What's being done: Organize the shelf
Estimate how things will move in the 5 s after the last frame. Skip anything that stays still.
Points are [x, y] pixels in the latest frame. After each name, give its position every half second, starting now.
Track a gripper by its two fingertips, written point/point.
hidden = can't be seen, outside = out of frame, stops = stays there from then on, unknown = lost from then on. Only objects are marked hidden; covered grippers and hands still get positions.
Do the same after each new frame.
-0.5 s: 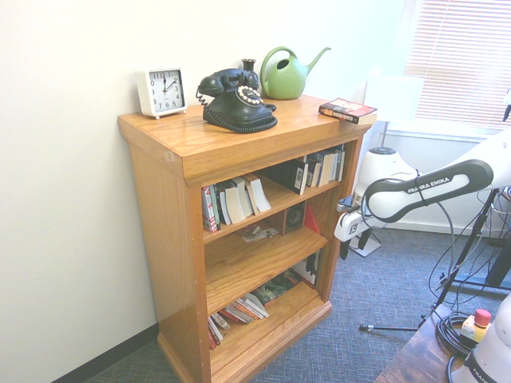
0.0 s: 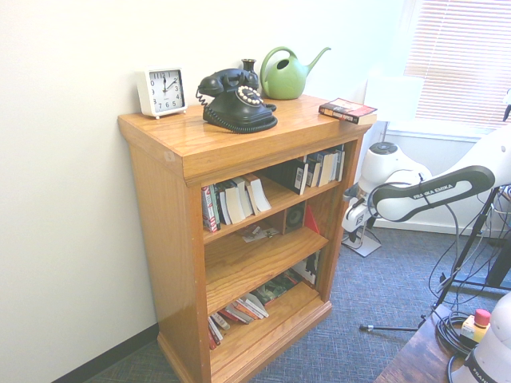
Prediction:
red and black paperback book: [347, 111] [347, 111] [347, 111] [347, 111] [347, 111] [347, 111] [347, 111] [347, 111] [347, 109] [370, 112] [370, 146]
robot gripper: [352, 242]/[359, 235] [361, 205]/[369, 192] [370, 168]/[378, 149] [366, 150]/[373, 127] [358, 136]/[365, 110] [350, 131]/[357, 106] [350, 129]/[356, 108] [352, 123]/[356, 112] [353, 119]/[356, 111] [377, 119]/[382, 111] [380, 151]/[384, 143]

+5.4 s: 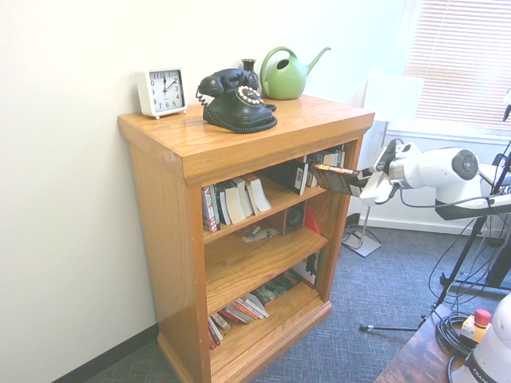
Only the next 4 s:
red and black paperback book: [339, 180] [315, 186] [300, 188] [292, 199] [286, 195] [278, 192] [272, 191] stops
robot gripper: [350, 183]/[354, 176] [323, 187]/[328, 180] [309, 187]/[314, 181] [300, 199]/[305, 194] [293, 194]/[298, 190] [284, 191]/[290, 187] [277, 191]/[286, 186] [278, 193]/[293, 185] [279, 195]/[298, 184]

